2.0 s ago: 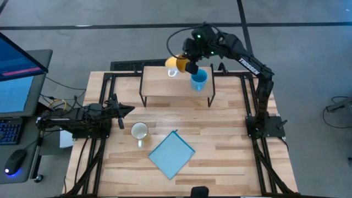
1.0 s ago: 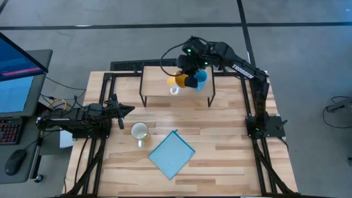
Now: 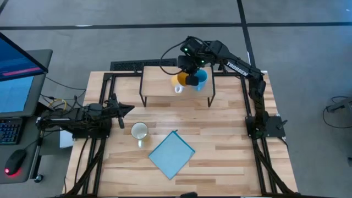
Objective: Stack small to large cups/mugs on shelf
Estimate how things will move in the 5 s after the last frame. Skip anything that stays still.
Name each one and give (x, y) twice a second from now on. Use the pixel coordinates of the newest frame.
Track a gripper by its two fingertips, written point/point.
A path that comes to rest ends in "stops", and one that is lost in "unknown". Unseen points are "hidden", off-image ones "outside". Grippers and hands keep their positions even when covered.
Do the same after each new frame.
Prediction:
white mug with orange interior: (181, 80) (177, 83) (175, 84) (175, 84) (174, 82) (172, 81) (171, 79) stops
robot's right gripper: (183, 71)/(183, 71) (179, 73)/(179, 72) (177, 75)/(177, 74) (179, 75)/(179, 74) (178, 76)/(178, 73) (176, 74)/(176, 72) (173, 72)/(173, 69) (171, 73)/(171, 71) (174, 81)/(174, 79) (174, 83)/(174, 80) (169, 87)/(169, 84)

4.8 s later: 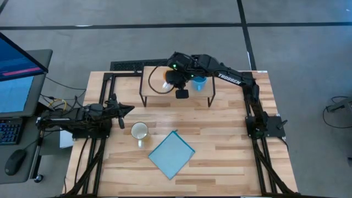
robot's right gripper: (171, 84)/(171, 81) (161, 88)/(161, 87) (157, 88)/(157, 88) (162, 88)/(162, 88) (168, 89)/(168, 89) (171, 90)/(171, 90) (165, 85)/(165, 85) (166, 80)/(166, 80) (170, 81)/(170, 81) (170, 81)/(170, 81) (165, 75)/(165, 75)

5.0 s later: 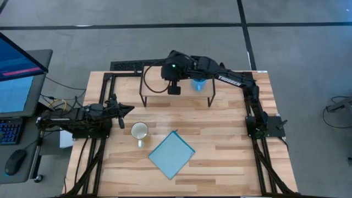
robot's right gripper: (165, 75)/(165, 75) (173, 73)/(173, 72) (179, 77)/(179, 76) (178, 70)/(178, 69) (175, 61)/(175, 61) (171, 63)/(171, 63) (171, 66)/(171, 66) (172, 71)/(172, 71) (172, 74)/(172, 74) (171, 76)/(171, 76) (173, 72)/(173, 72)

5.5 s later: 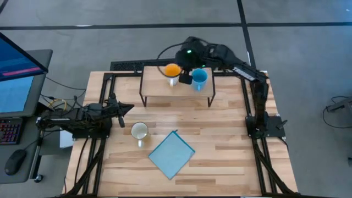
robot's left gripper: (134, 105)/(134, 105) (133, 100)/(133, 100) (132, 99)/(132, 99) (131, 96)/(131, 96) stops
robot's right gripper: (177, 65)/(178, 64) (202, 56)/(202, 55) (231, 59)/(232, 58) (229, 78)/(230, 77) (231, 87)/(232, 86) (231, 91)/(232, 90) (228, 94)/(228, 93) (225, 100)/(225, 99) (224, 102)/(224, 101) stops

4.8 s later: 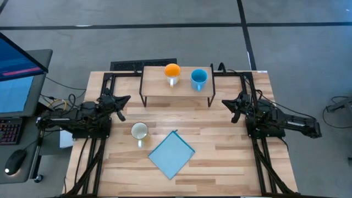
robot's left gripper: (131, 96)/(131, 96) (133, 98)/(133, 98) (133, 101)/(133, 101) (126, 99)/(126, 99) (126, 103)/(126, 107) (126, 104)/(126, 108) (133, 110)/(133, 115) (137, 115)/(137, 121) (138, 118)/(138, 124) (139, 121)/(139, 126) (140, 123)/(140, 125)

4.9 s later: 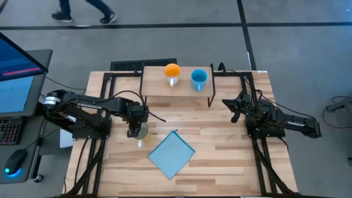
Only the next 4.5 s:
yellow mug with white interior: (141, 133) (141, 131) (145, 119) (146, 98) (149, 84) (150, 79) stops
robot's left gripper: (140, 122)/(140, 126) (140, 123)/(140, 123) (144, 113)/(144, 113) (141, 85)/(141, 86) (149, 73)/(149, 73) (147, 68)/(147, 68) stops

